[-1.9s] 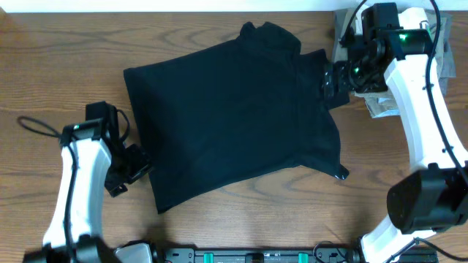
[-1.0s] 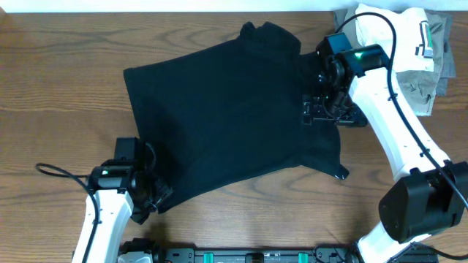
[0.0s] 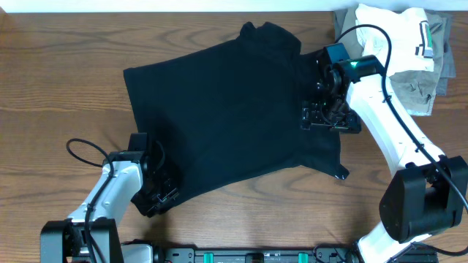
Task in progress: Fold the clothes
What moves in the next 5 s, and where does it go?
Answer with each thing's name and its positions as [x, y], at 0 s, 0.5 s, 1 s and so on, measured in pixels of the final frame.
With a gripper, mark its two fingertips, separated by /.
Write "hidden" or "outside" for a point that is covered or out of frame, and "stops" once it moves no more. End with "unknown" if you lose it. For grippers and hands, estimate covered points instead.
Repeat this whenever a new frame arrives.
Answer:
robot's left gripper: [161, 209]/[175, 198] [168, 203]/[168, 202] [148, 180]/[148, 180] [140, 178]/[140, 177] [140, 178]/[140, 177] [140, 178]/[141, 177] [140, 178]/[141, 177] [140, 178]/[141, 177] [143, 193]/[143, 193] [137, 193]/[138, 193] [132, 177]/[132, 177]
robot's right gripper: [306, 128]/[340, 131] [307, 135]/[339, 138] [302, 158]/[332, 161] [301, 184]/[316, 185] [297, 190]/[315, 192] [298, 172]/[320, 170] [305, 183]/[325, 183] [304, 179]/[317, 180] [317, 175]/[317, 175] [336, 172]/[336, 172] [326, 147]/[326, 147]

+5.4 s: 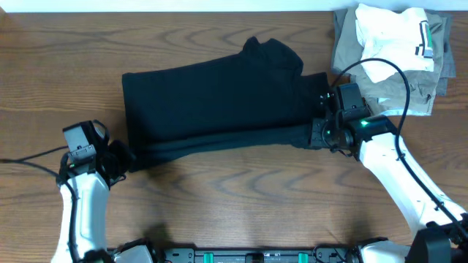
black T-shirt: [226, 104] [226, 102] [229, 112] [231, 116] [232, 111] [232, 106] stops
robot's left gripper: [126, 157]/[126, 157] [133, 148]/[134, 147] [140, 169]/[141, 169] [145, 186]/[145, 186] [135, 164]/[136, 163] [134, 142]/[135, 142] [143, 137]/[144, 136] [139, 137]/[146, 133] [131, 143]/[151, 132] [107, 86]/[130, 74] [119, 81]/[140, 71]
robot's right gripper: [317, 134]/[317, 134] [323, 127]/[323, 127] [338, 148]/[338, 148] [345, 163]/[345, 163] [339, 137]/[339, 137] [331, 117]/[331, 117] [326, 112]/[326, 112] [319, 106]/[328, 107] [319, 105]/[335, 107] [326, 54]/[346, 52] [281, 43]/[302, 37]

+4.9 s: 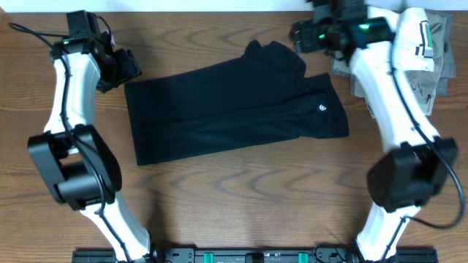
robot's left gripper: [118, 80]/[138, 70] [115, 69]/[136, 60] [120, 82]/[139, 74] [123, 87]/[140, 79] [133, 84]/[135, 83] stops
robot's right gripper: [289, 37]/[313, 31] [255, 44]/[271, 37] [251, 48]/[268, 41] [251, 50]/[268, 43] [252, 48]/[267, 42] [248, 44]/[264, 37] [271, 43]/[288, 40] [279, 43]/[293, 41] [282, 45]/[285, 45] [283, 47]/[283, 47] [285, 52]/[285, 52]

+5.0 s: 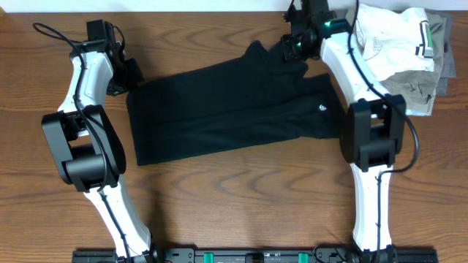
black T-shirt: [233, 107] [233, 107] [233, 107] [233, 107] [233, 107] [233, 107] [230, 103] [223, 102] [225, 107] [229, 112] [231, 113]
robot's left gripper: [133, 85]/[133, 84] [133, 84]/[133, 84] [132, 84]/[133, 84] [132, 84]/[133, 84] [132, 84]/[133, 84] [132, 84]/[133, 83] [115, 69]/[116, 69] [107, 68]/[108, 68] [103, 86]/[103, 85] [108, 97]/[109, 97] [113, 108]/[117, 107]
robot's right gripper: [285, 52]/[285, 52] [284, 83]/[285, 83] [277, 57]/[294, 55] [280, 65]/[296, 64] [284, 69]/[292, 70] [287, 59]/[287, 59] [295, 34]/[295, 34] [297, 46]/[297, 46] [315, 71]/[315, 71] [316, 83]/[316, 83] [314, 105]/[314, 105]

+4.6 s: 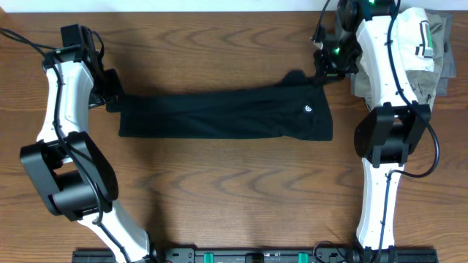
robot's left gripper: [109, 99]/[110, 99] [109, 109]/[120, 106] [95, 115]/[122, 106] [99, 117]/[125, 109] [108, 114]/[132, 111] [121, 117]/[142, 117] [127, 123]/[133, 123] [126, 123]/[127, 123] [110, 111]/[111, 111] [155, 107]/[156, 107] [185, 104]/[186, 104]
robot's right gripper: [316, 87]/[316, 87] [311, 108]/[320, 108] [310, 103]/[323, 101] [307, 88]/[324, 85] [306, 86]/[321, 84] stops

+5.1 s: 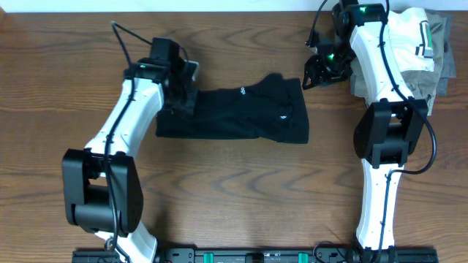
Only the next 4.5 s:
black T-shirt: [239, 113] [240, 113] [240, 113] [241, 113] [239, 113] [232, 116] [239, 114] [267, 108] [247, 104] [222, 108]
robot's left gripper: [190, 104]/[191, 105] [183, 106]/[213, 115] [178, 104]/[208, 113] [146, 89]/[180, 92] [135, 80]/[172, 83] [136, 81]/[173, 84] [136, 81]/[173, 84] [136, 81]/[172, 84] [135, 81]/[172, 84] [131, 81]/[169, 84]
robot's right gripper: [305, 87]/[320, 85] [305, 87]/[320, 84] [301, 88]/[317, 87] [289, 102]/[310, 105] [279, 100]/[293, 109] [281, 111]/[283, 113] [289, 109]/[289, 109] [319, 91]/[319, 91] [261, 79]/[261, 79] [219, 90]/[219, 90]

